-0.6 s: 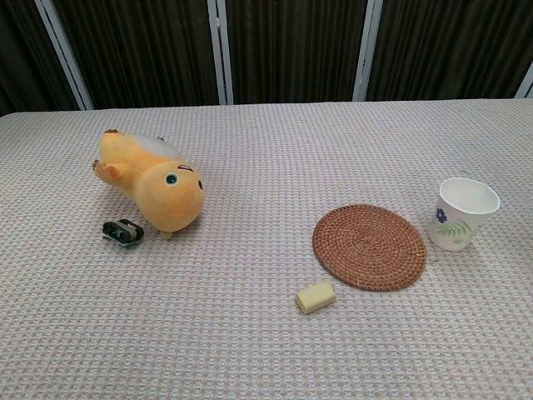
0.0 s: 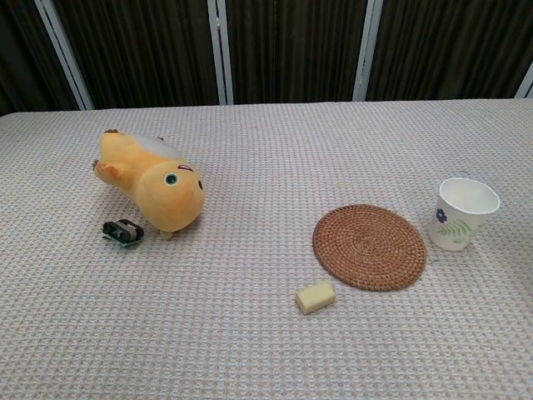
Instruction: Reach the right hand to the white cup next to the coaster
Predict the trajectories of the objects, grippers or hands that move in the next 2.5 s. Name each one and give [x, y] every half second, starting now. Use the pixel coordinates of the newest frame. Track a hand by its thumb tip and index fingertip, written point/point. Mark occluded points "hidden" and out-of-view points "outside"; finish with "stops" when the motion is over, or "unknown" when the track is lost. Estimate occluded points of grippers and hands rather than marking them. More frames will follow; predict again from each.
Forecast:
white floral paper cup: [463, 212] [463, 212] [463, 212] [430, 199] [384, 195] [373, 212]
right robot hand: outside [475, 246]/[416, 155] [455, 223]/[415, 162] [422, 198]/[392, 162] [379, 203]/[341, 155] [373, 232]/[326, 168]

